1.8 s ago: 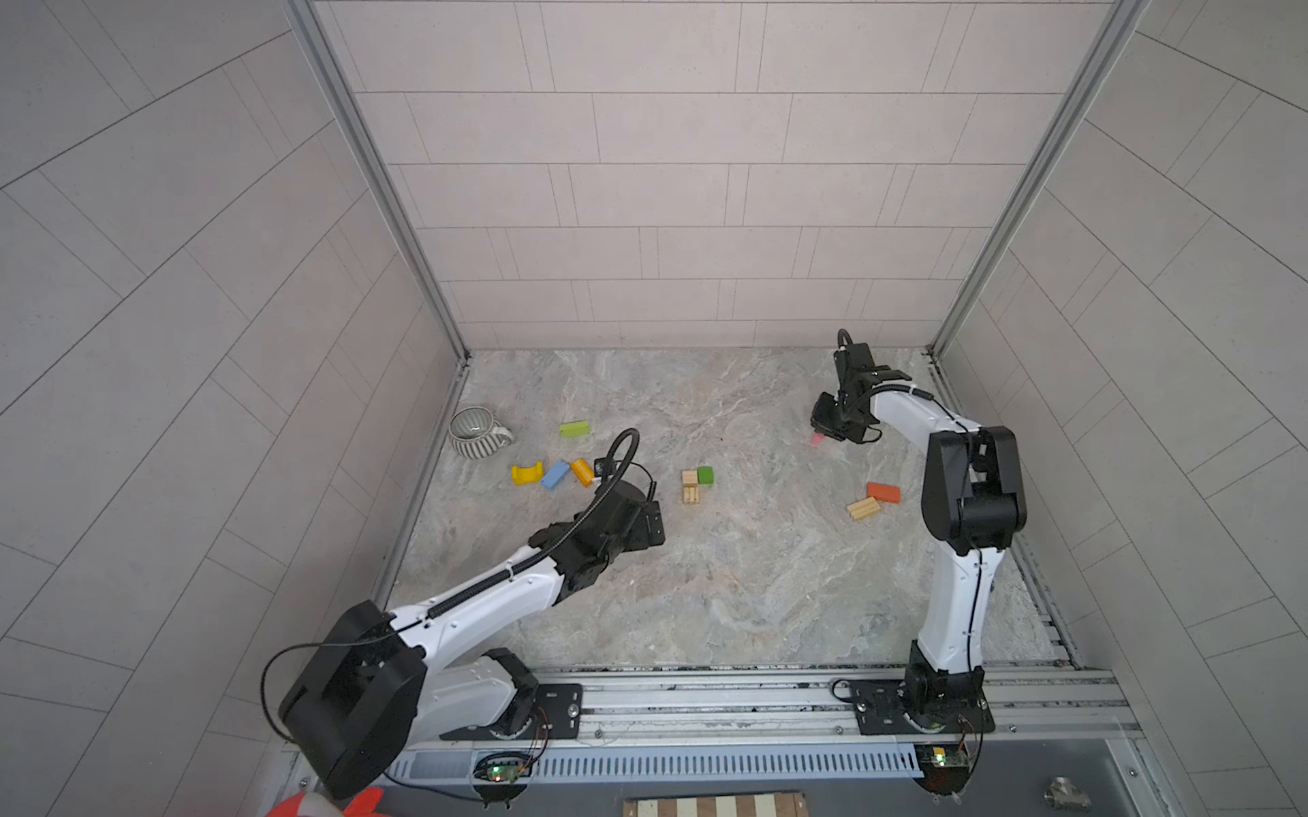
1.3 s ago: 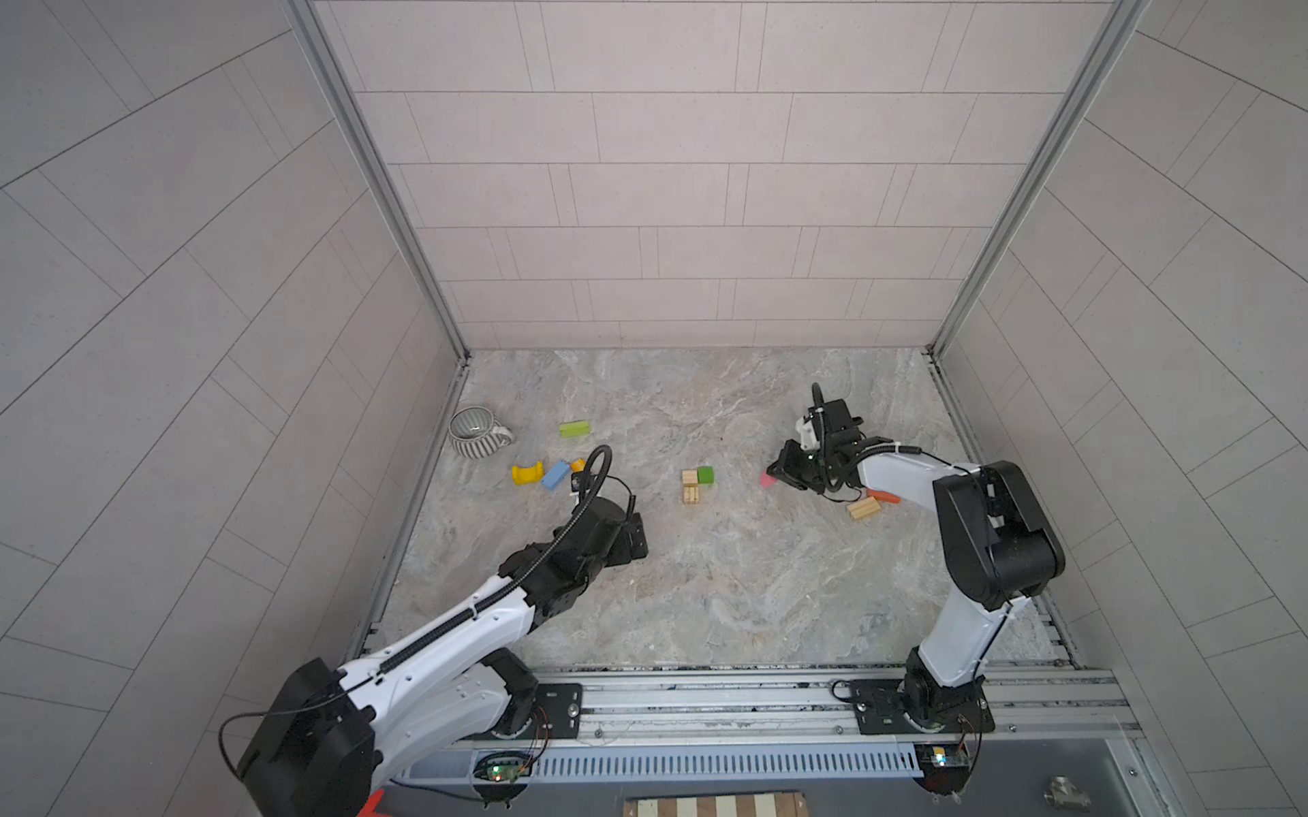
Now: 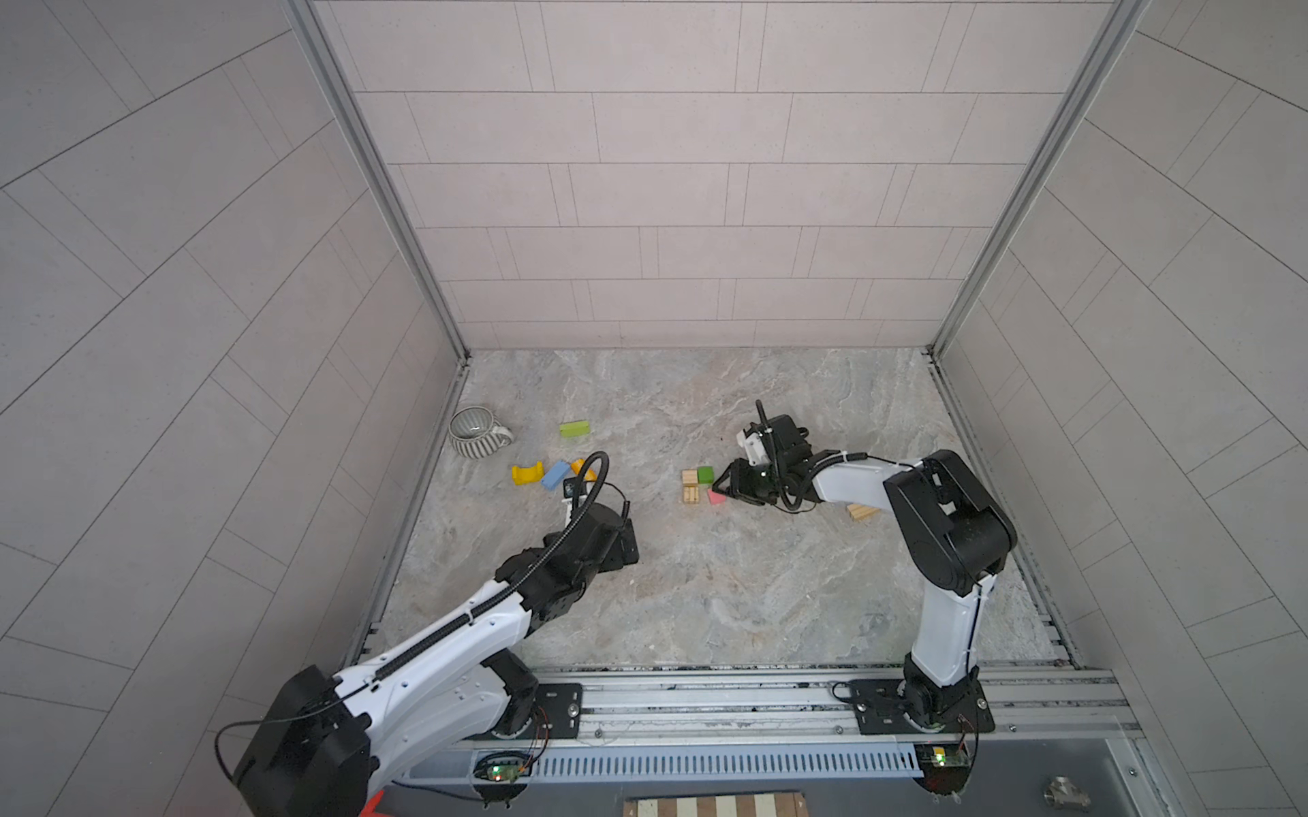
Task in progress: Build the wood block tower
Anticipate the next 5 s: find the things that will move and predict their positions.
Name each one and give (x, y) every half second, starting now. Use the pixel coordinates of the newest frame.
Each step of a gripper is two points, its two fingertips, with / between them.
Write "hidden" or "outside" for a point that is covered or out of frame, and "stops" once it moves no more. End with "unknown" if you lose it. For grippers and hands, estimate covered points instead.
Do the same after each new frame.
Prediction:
left gripper: (632, 535)/(636, 558) (634, 529)/(638, 551) (657, 503)/(661, 523) (675, 493)/(678, 513) (681, 487)/(683, 507) (681, 482)/(683, 502) (677, 480)/(680, 500) (666, 477)/(669, 495) (674, 472)/(676, 488) (681, 469)/(683, 483) (685, 468)/(687, 482)

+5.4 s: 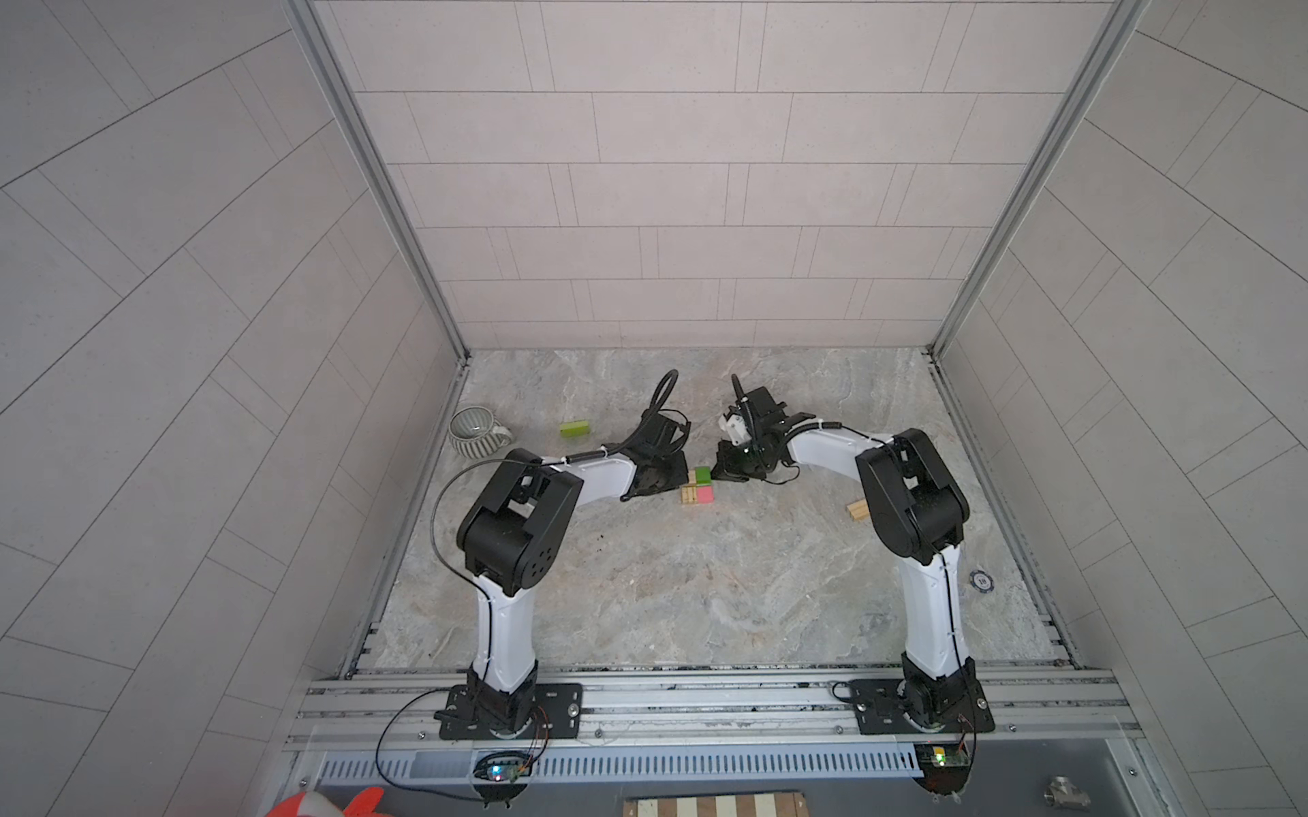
left gripper: (685, 468)/(687, 482) (685, 468)/(687, 482) (683, 469)/(685, 484) (683, 470)/(685, 484) (685, 470)/(687, 484) (685, 473)/(688, 487) (678, 477)/(681, 492) (668, 480)/(672, 500) (656, 507)/(660, 529) stops
right gripper: (711, 472)/(715, 480) (711, 472)/(715, 480) (710, 474)/(712, 482) (709, 474)/(711, 482) (712, 474)/(715, 482) (719, 475)/(723, 484) (736, 473)/(742, 482) (791, 468)/(801, 480) (848, 500)/(869, 515) (846, 498)/(875, 517) (843, 493)/(882, 517)

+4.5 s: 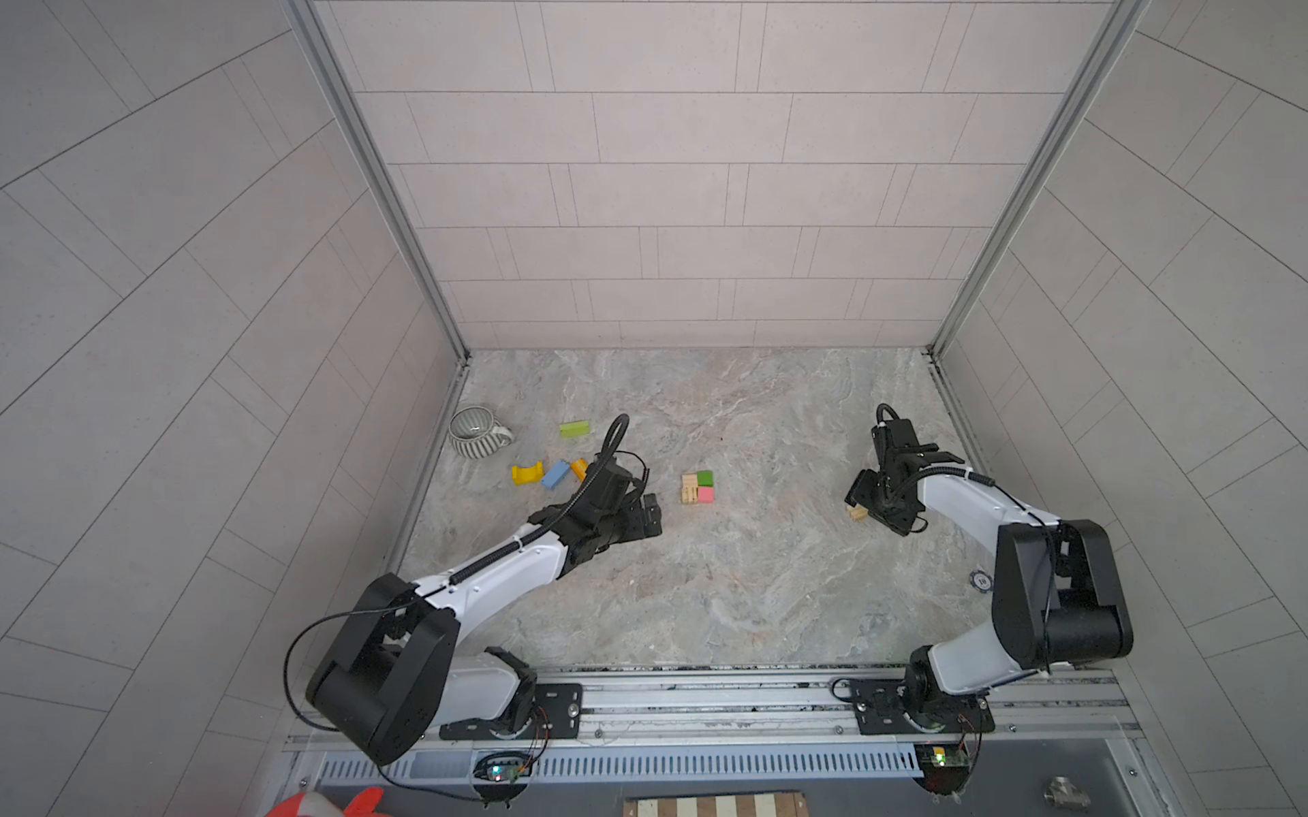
long plain wooden block: (862, 509) (862, 509) (858, 509) (851, 511) (843, 512) (806, 489) (768, 468) hidden (691, 478) stops
left gripper: (656, 509)/(660, 531) (656, 509)/(660, 531) (655, 509)/(659, 532) (654, 510)/(658, 533) (652, 510)/(657, 535) (636, 508)/(641, 532) (617, 507)/(620, 530) (608, 508)/(608, 531) stops
right gripper: (846, 498)/(875, 517) (843, 493)/(882, 517) (839, 493)/(878, 515) (834, 499)/(868, 512) (830, 504)/(857, 510) (793, 488)/(818, 489) (739, 473)/(763, 473) (698, 478)/(720, 478) (682, 481)/(707, 481) stops

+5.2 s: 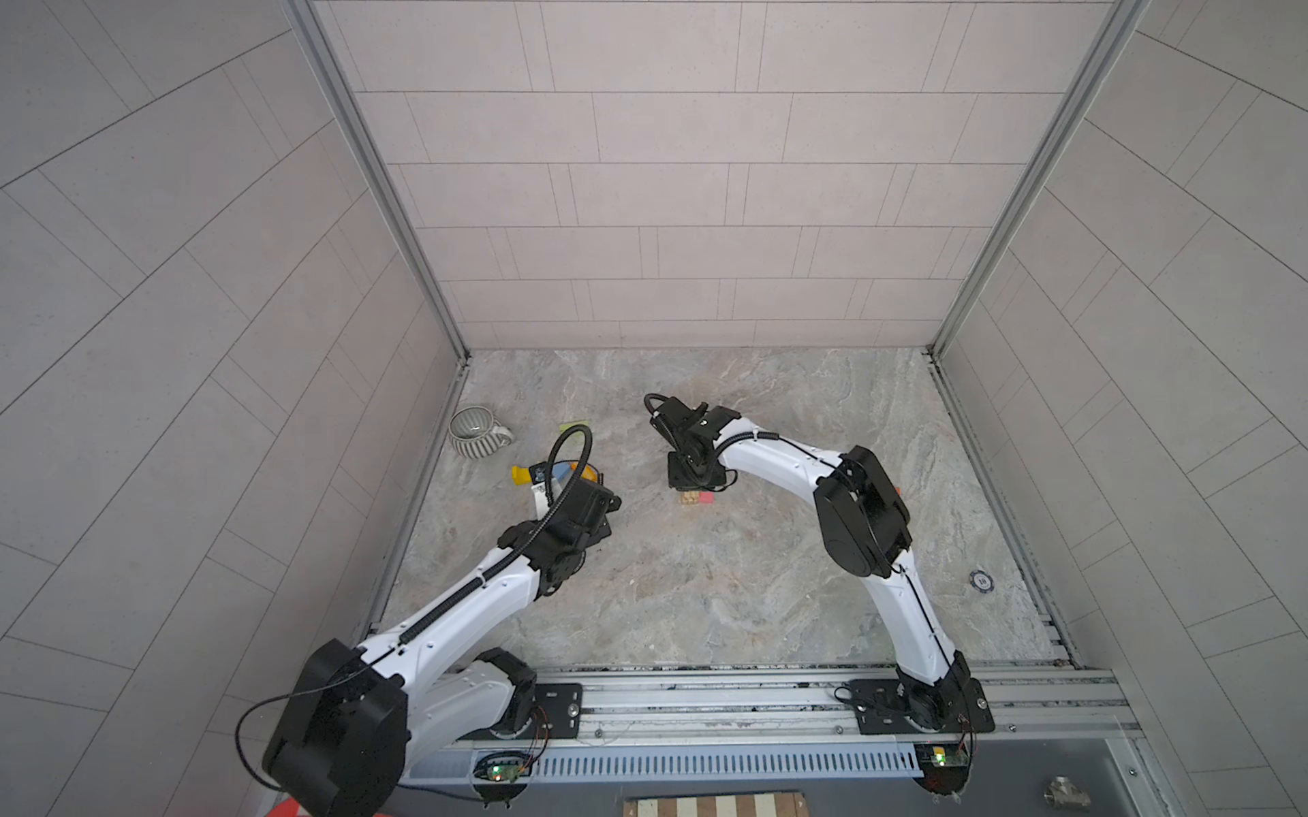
left gripper: (609, 511)/(609, 533) (609, 512)/(610, 534) (611, 517)/(613, 539) (622, 525)/(626, 548) (650, 519)/(652, 541) (614, 499)/(642, 498) (576, 489)/(625, 475) (564, 484)/(616, 468) (569, 478)/(610, 464) (573, 476)/(599, 468) (575, 477)/(599, 469)
right gripper: (676, 484)/(703, 484) (674, 487)/(704, 487) (680, 485)/(713, 486) (729, 476)/(754, 483) (817, 490)/(838, 503) (823, 478)/(845, 494) (803, 467)/(828, 485) (790, 465)/(817, 486) stops

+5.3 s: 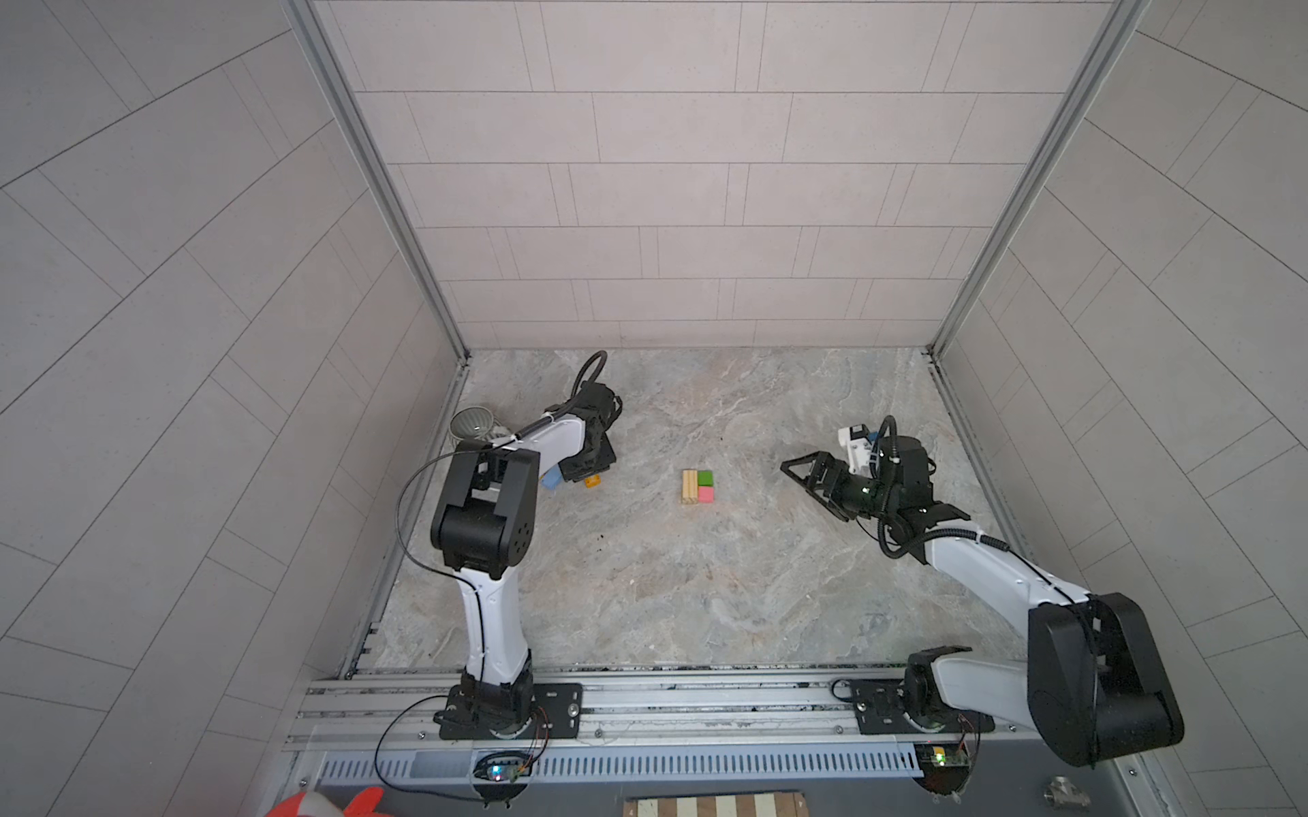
orange cylinder: (587, 474) (641, 467) (692, 461) (707, 476) stops
left gripper: (576, 478)/(599, 470) (630, 469)/(653, 464) (682, 463)/(705, 462) (696, 478)/(719, 478) (695, 478)/(718, 478) (697, 478)/(719, 476) (696, 479)/(719, 477) (693, 482)/(720, 479) (686, 480)/(725, 476) (641, 487)/(680, 478) (634, 490)/(671, 478)
right gripper: (781, 466)/(809, 486) (779, 470)/(807, 488) (781, 470)/(807, 489) (781, 472)/(807, 490) (780, 472)/(807, 490) (779, 472)/(805, 490) (779, 474)/(805, 490) (778, 474)/(805, 490) (777, 474)/(804, 490) (775, 477)/(793, 489) (753, 472)/(761, 480)

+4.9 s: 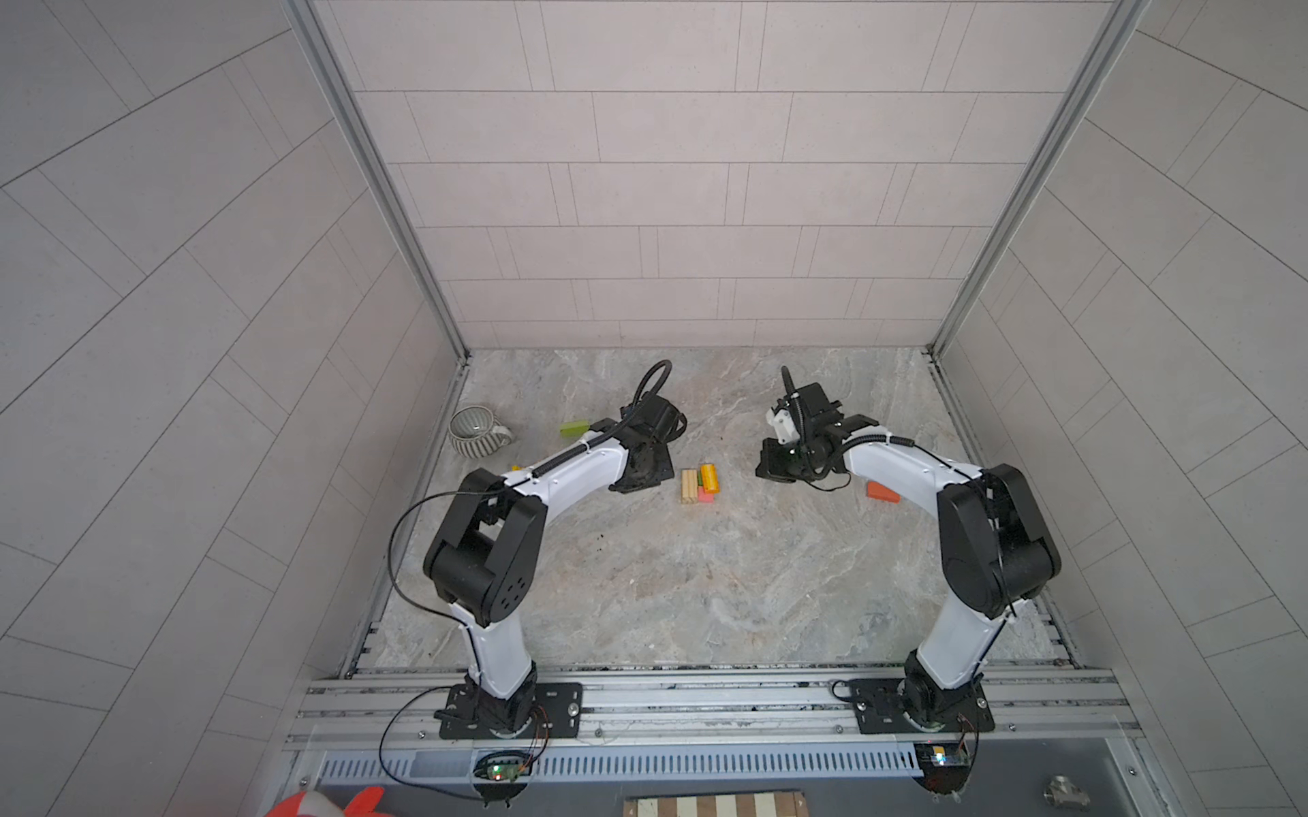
left gripper: (632, 490)/(670, 478) (648, 492)/(676, 480) (662, 492)/(683, 480) (679, 492)/(691, 482) stops
right gripper: (756, 472)/(764, 480) (730, 472)/(736, 480) (715, 472)/(719, 482) (713, 476)/(717, 486) (711, 477)/(716, 487) (715, 455)/(719, 464) (715, 448)/(719, 456) (709, 458)/(713, 466) (707, 460)/(711, 468) (719, 457)/(723, 465) (719, 468)/(723, 476)

